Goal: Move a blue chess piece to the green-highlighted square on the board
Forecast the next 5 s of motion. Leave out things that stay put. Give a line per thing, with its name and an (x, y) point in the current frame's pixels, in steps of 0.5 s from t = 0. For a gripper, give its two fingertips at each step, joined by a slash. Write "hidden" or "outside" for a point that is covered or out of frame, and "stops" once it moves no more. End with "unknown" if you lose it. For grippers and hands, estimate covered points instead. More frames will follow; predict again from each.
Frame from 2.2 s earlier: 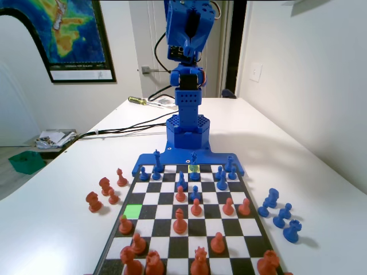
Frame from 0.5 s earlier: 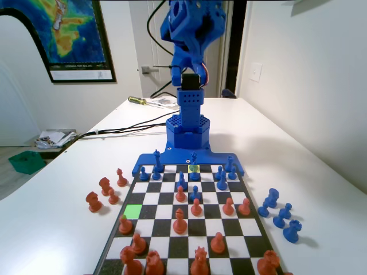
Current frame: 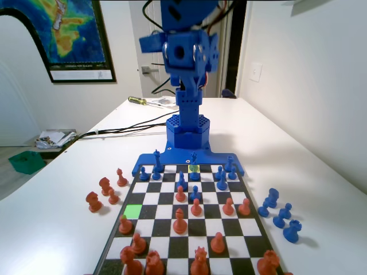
blue chess queen: (194, 163) (194, 163) (194, 163) (194, 163) (194, 163) (194, 163) (194, 163) (194, 162) (194, 156) (185, 147) (169, 140)
gripper: (190, 112)/(190, 112) (189, 143)/(190, 142) (193, 156)/(196, 152) (197, 165)/(200, 160) (198, 167)/(200, 163) (196, 168)/(199, 163) (194, 171)/(197, 166) (194, 171)/(195, 170) (193, 168)/(194, 166) (186, 149)/(187, 147) (166, 152)/(169, 150)

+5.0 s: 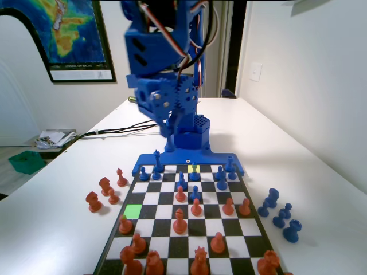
blue chess queen: (169, 140) (143, 167) (132, 191) (130, 201) (129, 204) stops
gripper: (166, 152)/(169, 150) (137, 180)/(141, 179) (128, 203)/(131, 202) (124, 215)/(128, 214) (122, 216)/(126, 215) (124, 217)/(127, 216) (125, 217)/(139, 212) (132, 197)/(147, 192) (139, 128)/(143, 128) (174, 64)/(175, 65) (186, 77)/(186, 77)

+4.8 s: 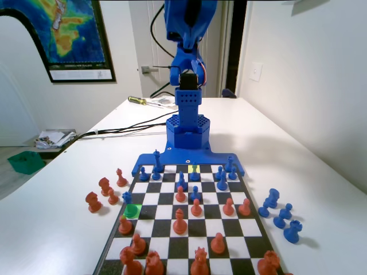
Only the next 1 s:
gripper: (184, 67)/(184, 67) (187, 74)/(187, 74) (187, 71)/(187, 71)

